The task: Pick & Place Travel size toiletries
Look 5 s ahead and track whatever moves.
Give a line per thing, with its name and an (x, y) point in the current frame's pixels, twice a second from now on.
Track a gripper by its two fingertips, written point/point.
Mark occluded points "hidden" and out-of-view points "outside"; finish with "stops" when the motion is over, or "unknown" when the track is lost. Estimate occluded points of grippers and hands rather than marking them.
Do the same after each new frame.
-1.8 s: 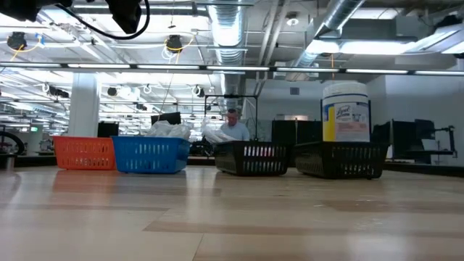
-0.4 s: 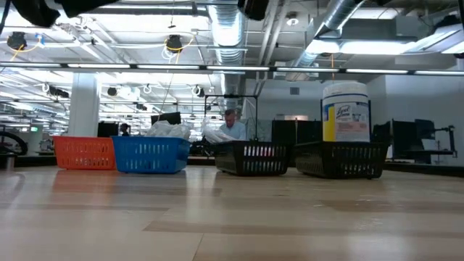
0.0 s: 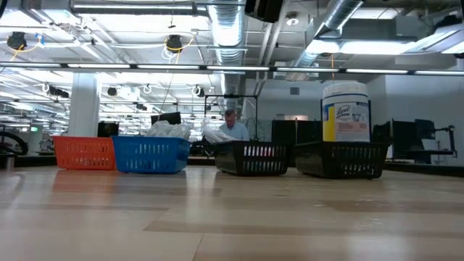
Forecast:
clear bag of white toiletries: hidden hidden hidden hidden (114, 38) (148, 33) (182, 30) (181, 32) (162, 38) (151, 47) (152, 61)
robot's left gripper: outside outside outside outside (89, 11)/(88, 9) (122, 43)/(120, 41) (172, 24)/(171, 23) (174, 28)/(170, 21) (145, 36)/(127, 8) (124, 84)/(124, 83) (115, 135)/(115, 135)
robot's right gripper: outside outside outside outside outside/(196, 5) outside/(205, 18) outside/(203, 21) (198, 7)/(200, 12) outside (160, 65)/(160, 65) (163, 58)/(163, 58)

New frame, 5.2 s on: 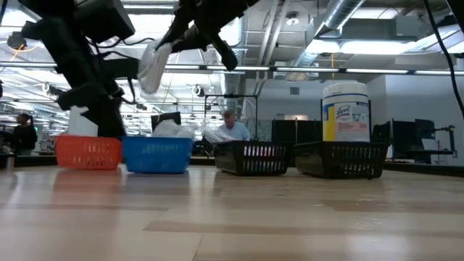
clear bag of white toiletries: (153, 67) (161, 77) (169, 86) (169, 88) (170, 90) (161, 110) (161, 125) (180, 123) (186, 127) (189, 128) (192, 129)
blue plastic basket: (157, 154) (166, 154) (168, 154) (169, 154) (173, 154) (176, 152) (181, 151) (188, 155) (195, 155) (199, 156) (202, 156)
black plastic basket: (252, 158) (252, 158) (252, 158) (252, 158) (252, 158) (255, 158) (260, 158) (267, 158) stops
crumpled clear toiletry bags: (172, 139) (179, 139) (181, 139) (182, 139) (186, 139) (189, 134) (195, 133) (207, 141) (213, 141) (217, 142) (219, 142)
clear plastic bag: (223, 141) (223, 141) (223, 141) (223, 141) (224, 141) (231, 139) (238, 138) (241, 139) stops
robot's left gripper: (124, 139)/(124, 139) (139, 135)/(139, 135) (136, 129)/(136, 129) (140, 135)/(140, 135) (141, 134)/(141, 134) (146, 144)/(146, 144) (153, 139)/(153, 139) (156, 135)/(156, 135) (171, 113)/(171, 113) (183, 126)/(183, 126) (185, 123)/(185, 123)
robot's right gripper: (161, 53)/(161, 53) (173, 70)/(173, 70) (175, 71)/(175, 72) (176, 74)/(176, 74) (176, 74)/(176, 75) (177, 79)/(178, 79) (169, 119)/(170, 119) (186, 107)/(186, 107) (192, 112)/(194, 113) (187, 109)/(194, 113) (176, 102)/(199, 115)

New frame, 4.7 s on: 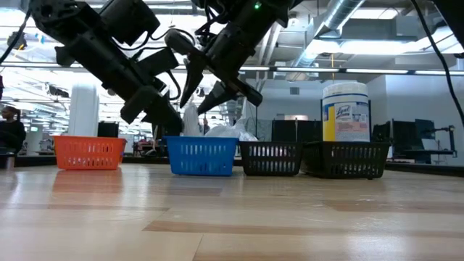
clear bag of white toiletries: (191, 129) (193, 129) (195, 131) (197, 134) stops
orange plastic basket: (89, 152) (89, 152) (89, 152) (89, 152) (89, 152) (89, 152) (89, 152) (93, 152) (101, 153) (109, 154) (110, 154)
robot's left gripper: (186, 129)/(186, 129) (184, 121)/(184, 121) (184, 118)/(184, 118) (192, 114)/(192, 114) (196, 133)/(196, 133) (193, 120)/(193, 120) (141, 107)/(141, 107) (114, 143)/(114, 143) (113, 159)/(113, 159) (142, 142)/(142, 142) (158, 111)/(158, 111)
robot's right gripper: (182, 107)/(194, 114) (174, 89)/(198, 105) (198, 36)/(221, 55) outside outside outside outside/(306, 14) (303, 1)/(307, 4) (314, 4)/(314, 4) (314, 30)/(314, 30) (267, 29)/(267, 29)

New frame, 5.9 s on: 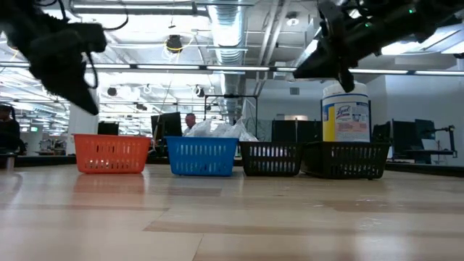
clear bag of white toiletries: (199, 137) (199, 137) (199, 137) (199, 137) (204, 137) (212, 136) stops
blue plastic basket: (202, 156) (202, 156) (202, 156) (202, 156) (208, 156) (217, 156) stops
orange plastic basket: (112, 154) (112, 154) (118, 154) (127, 154) (134, 154) (141, 154) stops
black plastic basket: (270, 158) (270, 158) (270, 158) (270, 158) (276, 158) (284, 159) (286, 159) stops
black plastic basket: (344, 159) (344, 159) (344, 159) (344, 159) (349, 160) (356, 160) stops
crumpled clear toiletry bags: (219, 142) (219, 142) (219, 142) (219, 142) (225, 142) (233, 141) stops
clear plastic bag: (244, 139) (244, 139) (244, 139) (244, 139) (248, 140) (253, 141) stops
robot's left gripper: (101, 111)/(101, 111) (65, 130)/(65, 131) (83, 145)/(83, 145) (114, 140)/(114, 140) (126, 138)/(126, 138) (121, 134)/(121, 134) (122, 134)/(122, 134) (122, 134)/(122, 134) (122, 133)/(122, 133) (123, 133)/(123, 133) (114, 136)/(114, 136)
robot's right gripper: (291, 75)/(291, 75) (310, 92)/(310, 92) (337, 126)/(337, 126) (336, 130)/(336, 130) (291, 105)/(291, 105) (269, 130)/(269, 130) (267, 143)/(267, 143) (267, 137)/(267, 137) (279, 129)/(279, 129) (357, 103)/(357, 103) (383, 132)/(383, 132)

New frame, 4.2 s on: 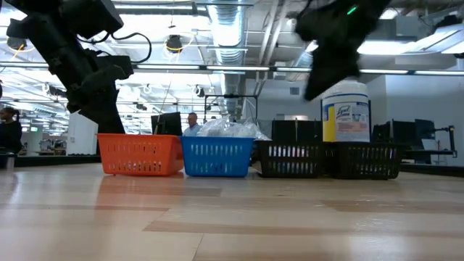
robot's left gripper: (123, 133)/(123, 133) (122, 133)/(122, 133) (119, 113)/(119, 113) (89, 122)/(89, 122) (119, 139)/(119, 139) (128, 138)/(128, 138) (122, 55)/(122, 55) (117, 20)/(117, 20) (123, 23)/(123, 23) (126, 22)/(126, 22) outside
robot's right gripper: (299, 103)/(299, 103) (374, 124)/(374, 124) (377, 122)/(377, 122) (372, 108)/(372, 108) (366, 106)/(366, 106) (351, 98)/(351, 98) (327, 66)/(327, 66) (339, 28)/(339, 28) (348, 48)/(348, 48) (356, 48)/(356, 48) (357, 67)/(357, 67)

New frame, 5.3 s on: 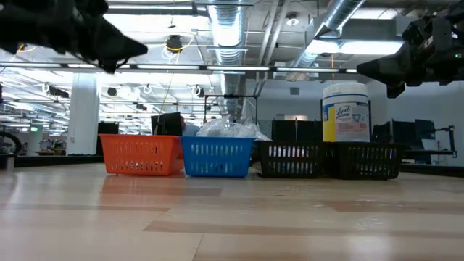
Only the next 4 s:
robot's left gripper: (147, 48)/(147, 48) (129, 44)/(129, 44) (128, 50)/(128, 50) (132, 66)/(132, 66) stops

